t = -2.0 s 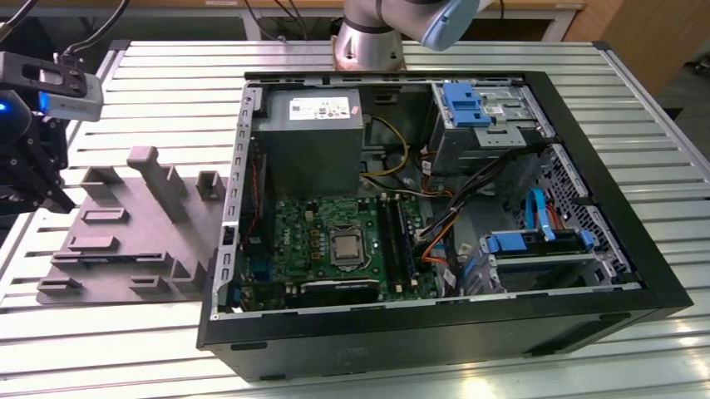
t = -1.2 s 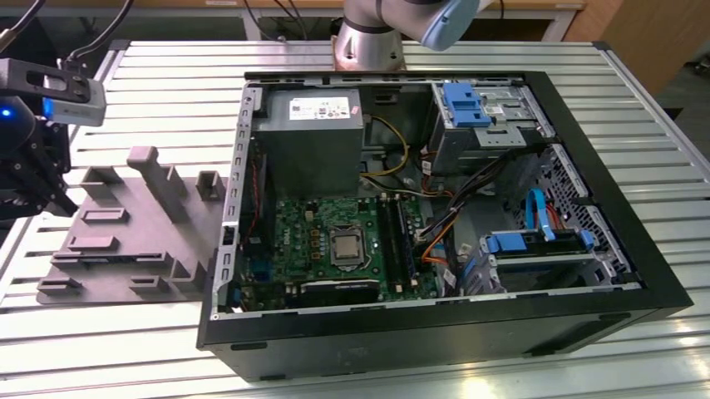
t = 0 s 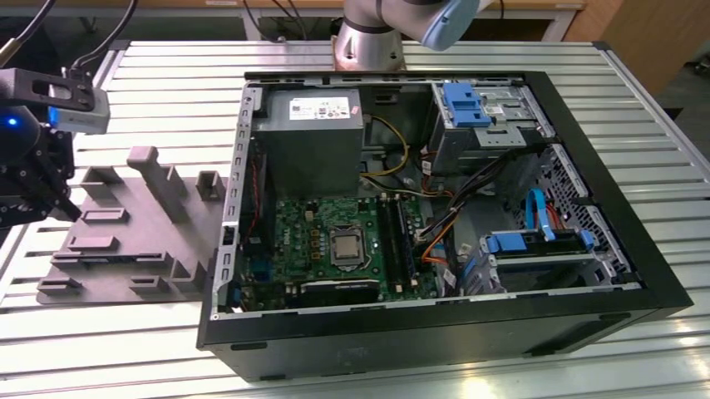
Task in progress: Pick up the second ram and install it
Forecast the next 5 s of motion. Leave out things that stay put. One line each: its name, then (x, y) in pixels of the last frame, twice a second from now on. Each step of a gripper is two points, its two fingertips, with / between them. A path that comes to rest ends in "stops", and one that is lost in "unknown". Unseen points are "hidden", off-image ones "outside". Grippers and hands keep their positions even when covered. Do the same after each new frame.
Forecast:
gripper: (70, 222)/(70, 222) (72, 224)/(72, 224) (73, 226)/(73, 226) (75, 228)/(75, 228) (76, 230)/(76, 231) (78, 233)/(78, 233) (80, 235)/(80, 235) (82, 237)/(81, 237) (83, 239)/(83, 239) stops

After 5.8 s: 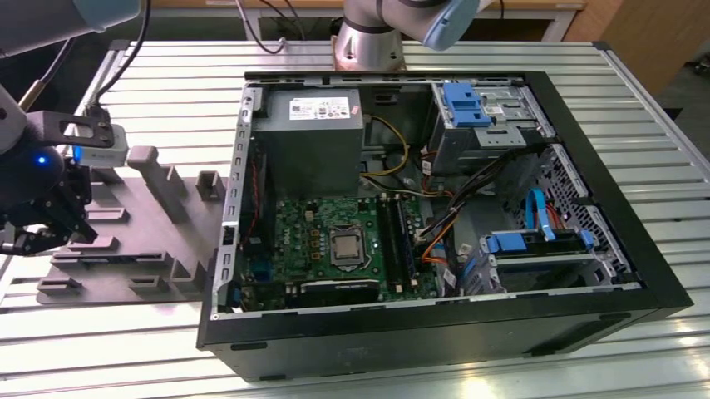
gripper: (88, 243)/(88, 244) (88, 244)/(88, 244) (88, 244)/(88, 244) (91, 239)/(85, 249) (93, 235)/(83, 254) (93, 235)/(83, 254) (94, 236)/(84, 255) (96, 238)/(86, 256) stops

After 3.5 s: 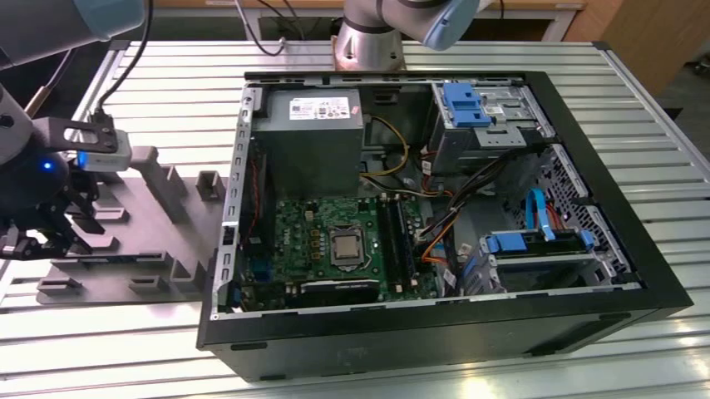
gripper: (96, 238)/(86, 256) (97, 239)/(88, 258) (97, 240)/(87, 259) (98, 243)/(89, 261) (99, 245)/(90, 264) (100, 248)/(92, 267) (101, 250)/(93, 269) stops

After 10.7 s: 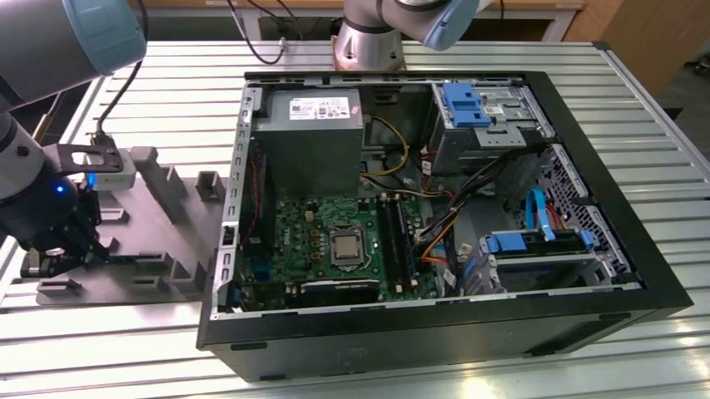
RAM stick: (109, 258) (109, 258) (109, 258) (108, 258) (108, 258) (108, 258) (107, 258) (106, 258) (103, 256) (100, 253) (96, 249)
gripper: (101, 262)/(100, 263) (101, 262)/(100, 263) (101, 262)/(100, 263) (101, 262)/(100, 263) (100, 261)/(100, 262) (100, 261)/(100, 262) (100, 261)/(99, 262) (99, 260)/(99, 261) (96, 258)/(96, 259) (92, 255)/(92, 256) (88, 251)/(87, 252)

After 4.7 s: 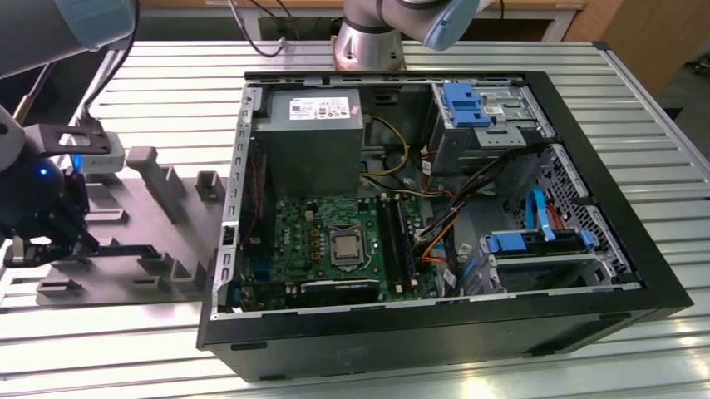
RAM stick: (99, 252) (95, 247) (91, 242) (87, 238) (84, 234) (81, 230) (77, 227) (73, 224) (69, 220) (65, 217) (61, 214)
gripper: (90, 254)/(90, 255) (86, 250)/(86, 251) (79, 245)/(79, 246) (74, 240)/(73, 241) (69, 237)/(69, 238) (65, 233)/(64, 234) (60, 229)/(59, 230) (56, 226)/(56, 227) (52, 222)/(52, 224) (48, 219)/(47, 220) (44, 216)/(44, 217)

